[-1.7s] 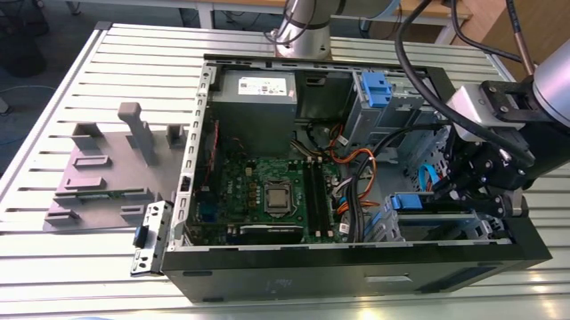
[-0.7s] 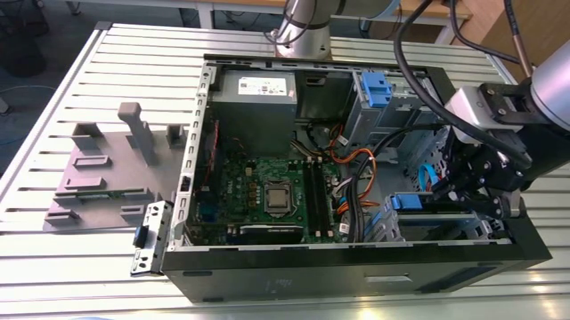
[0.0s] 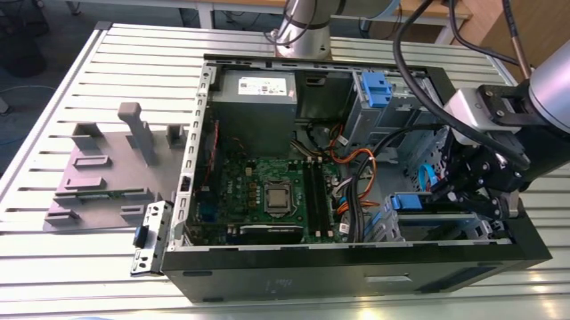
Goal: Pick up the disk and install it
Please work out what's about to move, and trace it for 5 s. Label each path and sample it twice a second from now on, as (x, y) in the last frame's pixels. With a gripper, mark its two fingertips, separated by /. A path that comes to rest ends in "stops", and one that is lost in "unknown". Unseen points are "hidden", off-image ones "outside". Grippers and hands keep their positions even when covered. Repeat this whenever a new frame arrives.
gripper: (440, 193)/(442, 198) (440, 194)/(441, 198) (440, 193)/(441, 199) (439, 191)/(442, 201) (445, 185)/(448, 195) (447, 183)/(450, 192) (448, 189)/(448, 190) (445, 194)/(445, 195) (443, 195)/(444, 196) stops

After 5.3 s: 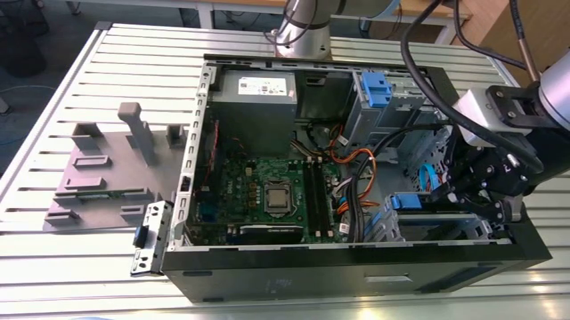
gripper: (441, 198)/(441, 199) (442, 197)/(442, 197) (449, 192)/(449, 193) (456, 192)/(456, 193) (461, 191)/(462, 192) (469, 184)/(469, 185) (473, 180)/(473, 181) stops

